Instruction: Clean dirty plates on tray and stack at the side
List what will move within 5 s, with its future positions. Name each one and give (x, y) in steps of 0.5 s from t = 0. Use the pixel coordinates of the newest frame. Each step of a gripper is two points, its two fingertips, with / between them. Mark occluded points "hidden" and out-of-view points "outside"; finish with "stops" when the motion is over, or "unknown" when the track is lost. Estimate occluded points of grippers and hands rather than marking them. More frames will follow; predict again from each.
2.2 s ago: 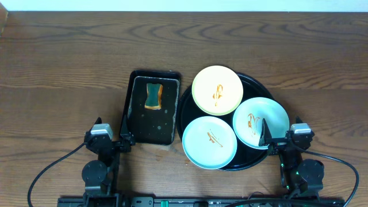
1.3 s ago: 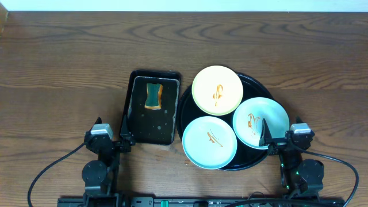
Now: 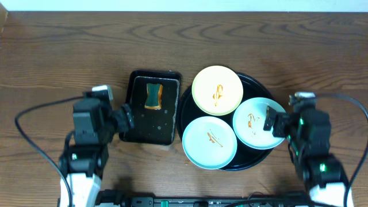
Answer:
robot's left gripper: (106, 108)/(129, 104) (108, 107)/(131, 102) (112, 87)/(134, 81) (137, 84)/(157, 81) (145, 93)/(159, 92) (145, 93)/(159, 92) (146, 95)/(159, 94) (153, 97)/(154, 97) (149, 97)/(150, 97) stops
robot's right gripper: (268, 107)/(299, 110) (265, 104)/(295, 106) (264, 101)/(294, 104) (264, 101)/(294, 104) (264, 102)/(294, 104) (264, 102)/(294, 104) (264, 102)/(294, 105) (265, 103)/(295, 106) (283, 106)/(305, 112) (276, 119)/(288, 123) (278, 120)/(284, 122)

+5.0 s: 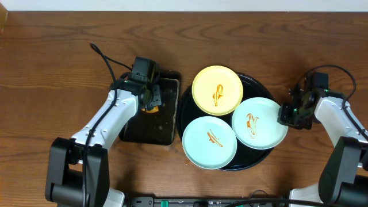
green and orange sponge: (151, 100) (148, 87) (145, 74) (147, 76) (166, 86) (203, 92) (241, 109) (245, 130) (250, 125) (255, 120) (252, 118)
yellow plate: (217, 90) (213, 90) (209, 89) stops
pale green plate: (259, 123) (257, 119) (255, 115) (254, 117) (252, 122) stops
light blue plate: (209, 143) (208, 142) (206, 141) (206, 141) (203, 141) stops
robot's left gripper: (149, 99)/(150, 99) (149, 98)/(150, 98) (144, 74)/(145, 73) (144, 74)/(145, 74) (163, 91)/(164, 91) (204, 85)/(205, 85) (250, 111)/(251, 111) (243, 129)/(244, 130) (244, 112)/(245, 113) (257, 115)/(258, 116) (253, 118)/(254, 118)
robot's right gripper: (278, 120)/(284, 122) (280, 121)/(280, 121) (280, 121)/(280, 121) (280, 125)/(280, 125) (277, 127)/(277, 127) stops

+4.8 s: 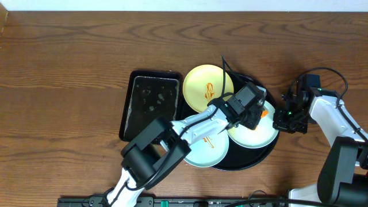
green and orange sponge: (258, 117) (243, 118) (222, 114) (192, 104) (163, 94) (157, 92) stops
pale green plate: (252, 122) (251, 124) (250, 124) (249, 122) (248, 120) (247, 120) (247, 120) (247, 120) (247, 120) (247, 120) (245, 117)
robot's left gripper: (256, 116)/(257, 116) (238, 116)/(239, 117) (229, 109)/(230, 109) (188, 92)/(189, 92) (155, 88)/(157, 88) (153, 89)/(157, 88) stops
robot's right gripper: (277, 128)/(277, 128) (277, 128)/(277, 128) (278, 127)/(278, 127) (274, 121)/(274, 121) (276, 115)/(276, 115) (270, 123)/(276, 124) (264, 134)/(268, 135) (263, 138)/(271, 141) (262, 134)/(271, 139) (261, 134)/(269, 138) (262, 125)/(266, 128)

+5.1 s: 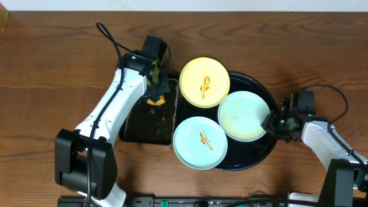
pale green plate: (244, 116) (244, 115) (250, 114) (259, 114) (258, 111) (253, 107) (251, 105) (262, 109) (274, 100) (261, 94) (247, 87)
robot's right gripper: (263, 124)/(265, 126) (266, 126)/(266, 126) (275, 122)/(275, 122) (287, 117)/(287, 117) (284, 119)/(284, 119) (271, 113)/(271, 113) (278, 107)/(278, 107) (291, 112)/(291, 112) (302, 100)/(302, 100) (277, 81)/(277, 81) (274, 77)/(274, 77)

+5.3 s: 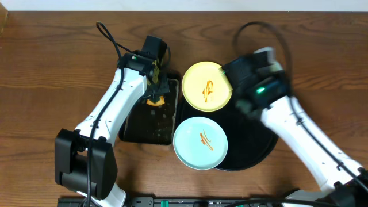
green and orange sponge: (156, 93) (156, 93) (156, 93) (156, 93) (156, 93) (156, 93) (156, 93) (162, 89) (176, 80) (201, 83) (238, 99)
yellow plate: (207, 86) (207, 86) (207, 86) (207, 86) (207, 86) (207, 86) (207, 86) (213, 89) (225, 96) (231, 100) (232, 102)
pale green plate: (239, 83) (291, 87) (331, 91) (321, 98) stops
robot's left gripper: (153, 91)/(156, 91) (153, 91)/(156, 91) (153, 91)/(156, 91) (152, 91)/(156, 91) (153, 91)/(156, 91) (153, 91)/(156, 91) (153, 91)/(156, 91) (153, 91)/(156, 91) (164, 81)/(167, 80) (211, 80)/(214, 81) (237, 98)/(240, 98)
robot's right gripper: (284, 77)/(284, 77) (349, 89)/(349, 89) (354, 107)/(354, 107) (334, 99)/(345, 110) (278, 71)/(304, 72) (242, 70)/(257, 65) (229, 80)/(239, 79) (231, 84)/(231, 84) (254, 91)/(254, 91) (257, 97)/(257, 97) (256, 103)/(256, 103)

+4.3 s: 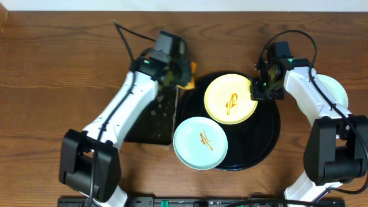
green and orange sponge: (187, 76) (223, 93) (238, 103) (238, 107) (236, 104) (234, 101) (228, 105) (215, 100) (202, 91) (166, 91) (155, 92)
robot's left gripper: (189, 74)/(192, 74) (228, 94)/(231, 94) (241, 104)/(244, 104) (229, 108)/(231, 108) (218, 98)/(219, 98) (228, 95)/(230, 96) (226, 105)/(228, 105) (209, 97)/(211, 98) (202, 89)/(203, 89) (161, 89)/(164, 89) (151, 90)/(154, 90)
robot's right gripper: (256, 97)/(256, 97) (257, 99)/(257, 99) (256, 105)/(256, 105) (256, 106)/(256, 106) (256, 107)/(256, 107) (256, 107)/(256, 107) (256, 107)/(256, 107) (256, 107)/(256, 107) (256, 107)/(256, 107) (256, 107)/(256, 107) (253, 105)/(253, 105)

